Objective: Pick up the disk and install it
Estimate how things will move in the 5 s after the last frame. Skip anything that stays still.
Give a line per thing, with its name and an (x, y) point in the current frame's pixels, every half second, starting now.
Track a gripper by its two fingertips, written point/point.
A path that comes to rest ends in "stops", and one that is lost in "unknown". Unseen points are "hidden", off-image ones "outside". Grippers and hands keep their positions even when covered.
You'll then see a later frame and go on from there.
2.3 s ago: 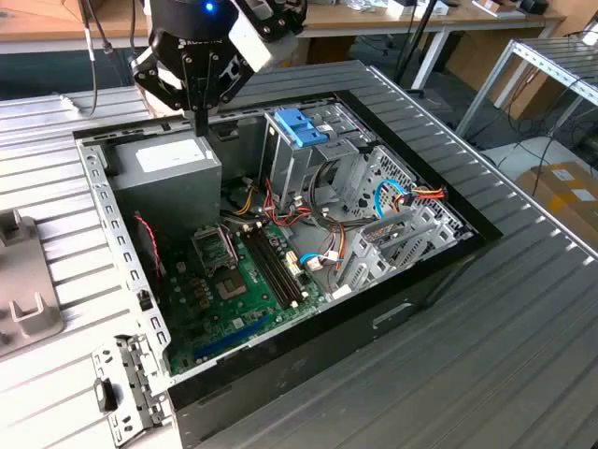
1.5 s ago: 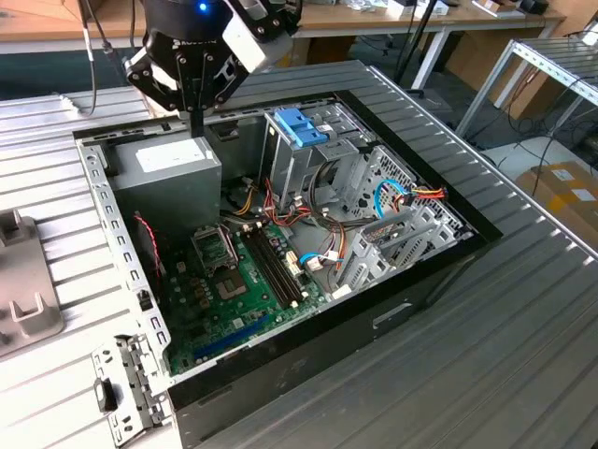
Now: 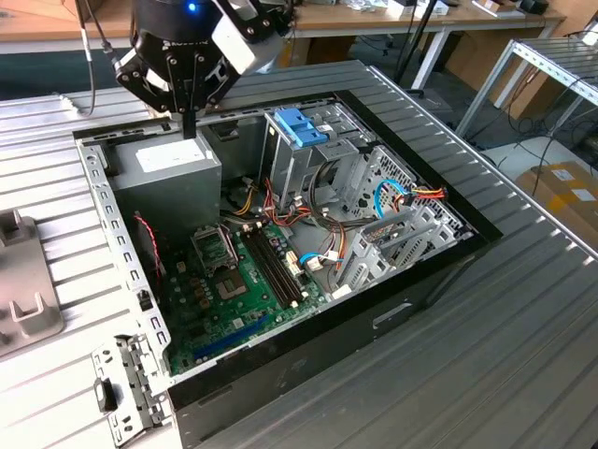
black robot gripper: (187, 138)/(193, 138) (184, 139)/(190, 138) (180, 139)/(187, 138) (177, 140)/(184, 139) (174, 141)/(181, 140) (171, 141)/(178, 141) (168, 142)/(175, 141) (165, 142)/(172, 141) (162, 143)/(169, 142) (159, 144)/(165, 143) (154, 145)/(161, 144)

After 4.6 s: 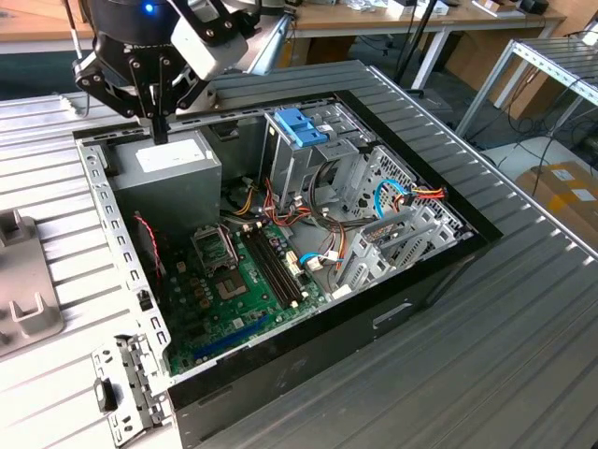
black robot gripper: (158, 144)/(164, 143) (153, 145)/(160, 144) (150, 146)/(156, 145) (145, 147)/(152, 146) (140, 148)/(148, 147) (135, 148)/(143, 147) (131, 149)/(138, 148) (125, 150)/(132, 150) (118, 152)/(125, 151) (109, 154)/(117, 153) (103, 155)/(110, 154)

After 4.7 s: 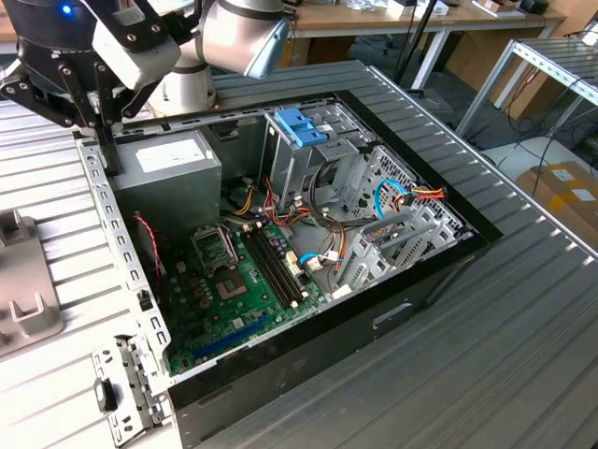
black robot gripper: (106, 154)/(113, 153) (101, 155)/(108, 154) (96, 157)/(104, 155) (87, 158)/(95, 157) (78, 160)/(87, 159) (71, 161)/(79, 160) (64, 163)/(73, 161) (58, 164)/(67, 163) (52, 165)/(60, 164) (46, 166)/(54, 165) (38, 168)/(47, 166)

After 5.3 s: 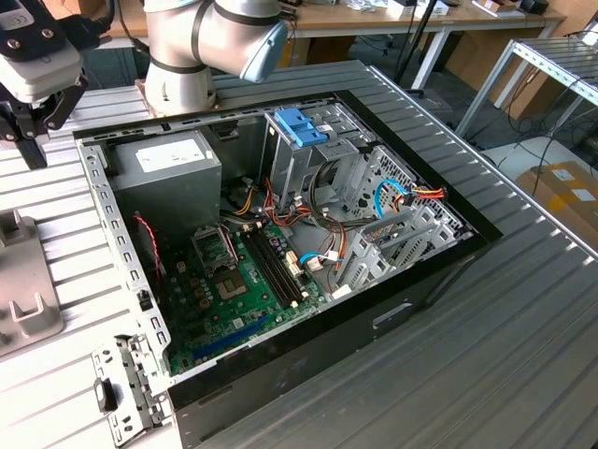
black robot gripper: (34, 168)/(43, 166) (26, 170)/(36, 169) (19, 172)/(28, 170) (12, 173)/(21, 171) (6, 174)/(15, 173) (0, 176)/(8, 174) outside outside outside outside outside

